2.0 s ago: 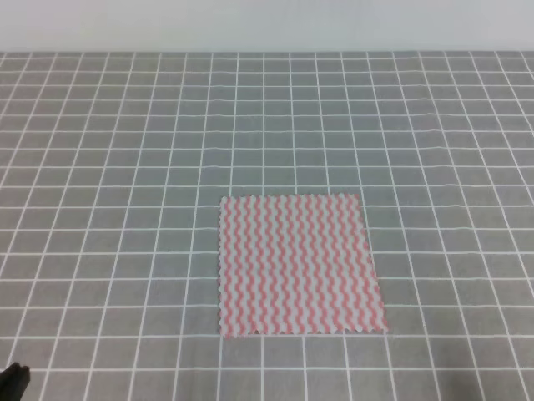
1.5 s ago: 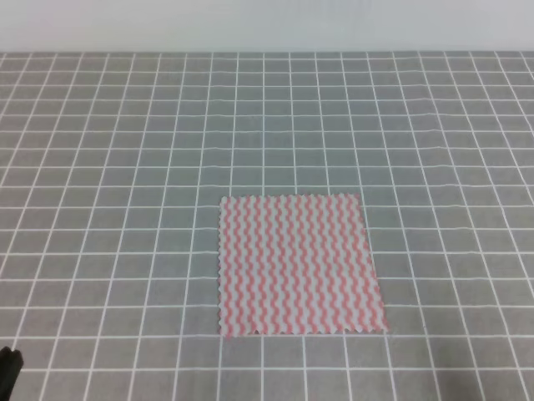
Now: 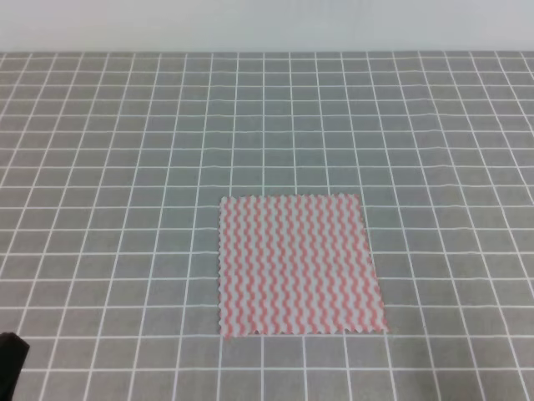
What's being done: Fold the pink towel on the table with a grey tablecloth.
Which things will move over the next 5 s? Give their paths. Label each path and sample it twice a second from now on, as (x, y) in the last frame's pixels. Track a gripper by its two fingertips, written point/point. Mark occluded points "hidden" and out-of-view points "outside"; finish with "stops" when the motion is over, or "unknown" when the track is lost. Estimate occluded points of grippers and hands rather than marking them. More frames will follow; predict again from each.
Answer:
left gripper: (10, 334)/(26, 344) (23, 332)/(38, 343) (81, 314)/(84, 344) (139, 297)/(131, 344) (168, 293)/(151, 337) (204, 318)/(204, 368) (217, 309)/(219, 357) (225, 303)/(229, 349) stops
right gripper: outside outside outside (448, 311)/(450, 324) (391, 305)/(392, 320) (413, 285)/(412, 303) (383, 284)/(382, 309) (362, 287)/(363, 318) (362, 293)/(365, 324) (360, 292)/(365, 323) (361, 291)/(369, 321)

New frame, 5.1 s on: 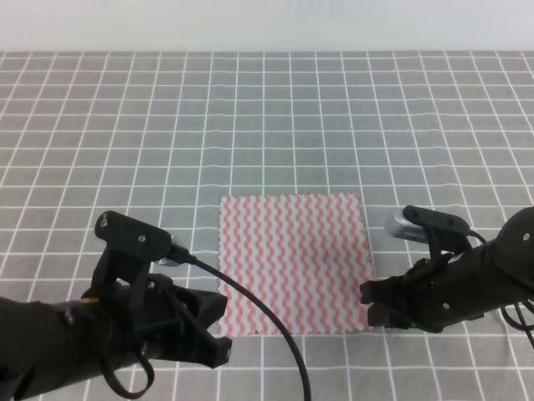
pink zigzag towel: (298, 265) (296, 264) (291, 259) (287, 253) (286, 251) (287, 250) (287, 248) stops
left gripper: (225, 303)/(229, 349) (225, 302)/(227, 357) (227, 305)/(220, 371) (227, 303)/(234, 363) (231, 302)/(249, 349) (239, 307)/(250, 349) (238, 305)/(248, 345) (239, 308)/(248, 347) (241, 308)/(249, 338) (239, 309)/(244, 320) (242, 298)/(246, 305)
right gripper: (361, 291)/(370, 320) (358, 284)/(369, 314) (353, 262)/(363, 290) (350, 240)/(357, 266) (345, 232)/(353, 257) (340, 226)/(348, 252) (336, 217)/(343, 243) (334, 211)/(340, 237) stops

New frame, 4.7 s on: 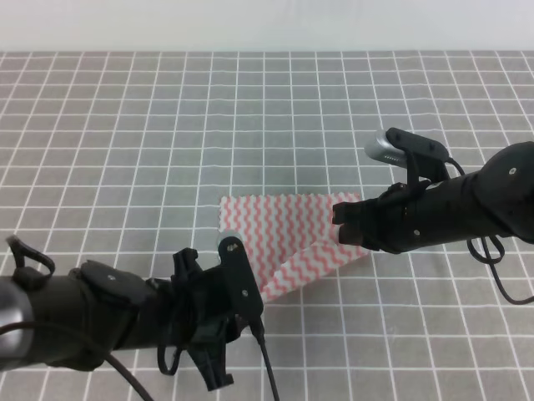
pink zigzag towel: (286, 245) (287, 243) (293, 236) (293, 235) (293, 233) (294, 232) (294, 231) stops
left gripper: (244, 312)/(248, 321) (241, 288)/(245, 295) (244, 246)/(248, 251) (244, 243)/(247, 248) (243, 240)/(246, 246) (242, 236)/(245, 242) (240, 228)/(243, 234) (238, 220)/(241, 226) (238, 211)/(241, 216) (239, 209)/(242, 214) (237, 211)/(241, 221)
right gripper: (333, 212)/(340, 238) (333, 212)/(340, 238) (338, 211)/(345, 236) (337, 210)/(346, 236) (337, 209)/(347, 235) (336, 207)/(348, 233) (336, 199)/(347, 227) (336, 192)/(345, 220) (336, 185)/(345, 214) stops

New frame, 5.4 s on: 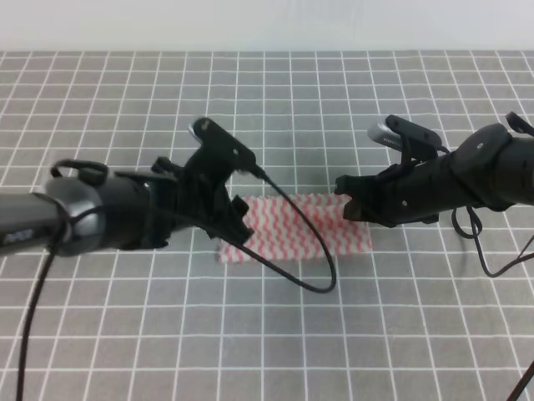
left gripper: (246, 205)/(252, 233) (243, 170)/(254, 198) (248, 165)/(262, 196) (238, 172)/(253, 201) (229, 180)/(243, 205) (223, 190)/(237, 213) (223, 198)/(236, 220) (227, 200)/(238, 218) (230, 205)/(236, 215) (228, 203)/(232, 210) (225, 199)/(229, 205)

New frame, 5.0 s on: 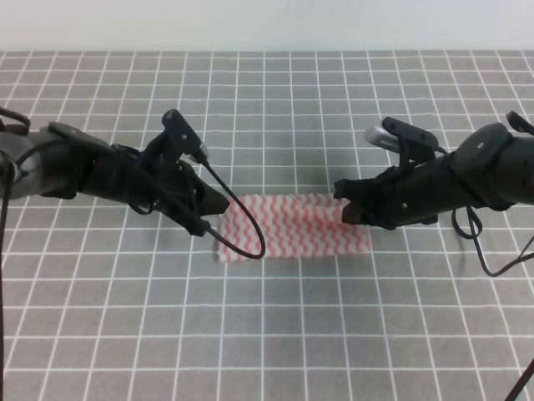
left gripper: (225, 199)/(229, 205) (220, 189)/(230, 202) (235, 174)/(246, 187) (264, 198)/(270, 207) (276, 214)/(279, 221) (276, 216)/(279, 223) (277, 212)/(279, 218) (278, 204)/(281, 210) (279, 196)/(282, 202) (272, 182)/(269, 190) (269, 216)/(264, 225)
right gripper: (335, 189)/(343, 218) (335, 188)/(343, 217) (335, 187)/(343, 217) (335, 185)/(344, 214) (335, 181)/(344, 211) (336, 165)/(340, 191) (336, 158)/(338, 183) (334, 164)/(339, 191) (333, 170)/(340, 198) (326, 162)/(327, 193) (311, 186)/(316, 218)

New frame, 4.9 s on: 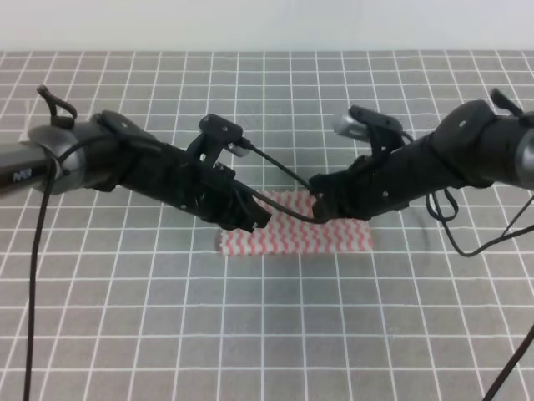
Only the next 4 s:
left gripper: (270, 215)/(265, 224) (264, 222)/(259, 231) (252, 212)/(248, 222) (250, 199)/(247, 209) (260, 189)/(257, 199) (256, 206)/(253, 216) stops
right gripper: (310, 183)/(315, 215) (314, 197)/(320, 229) (322, 180)/(324, 215) (328, 173)/(330, 210) (336, 180)/(341, 218) (354, 182)/(361, 223) (354, 178)/(357, 219) (351, 178)/(353, 218) (349, 178)/(350, 220)

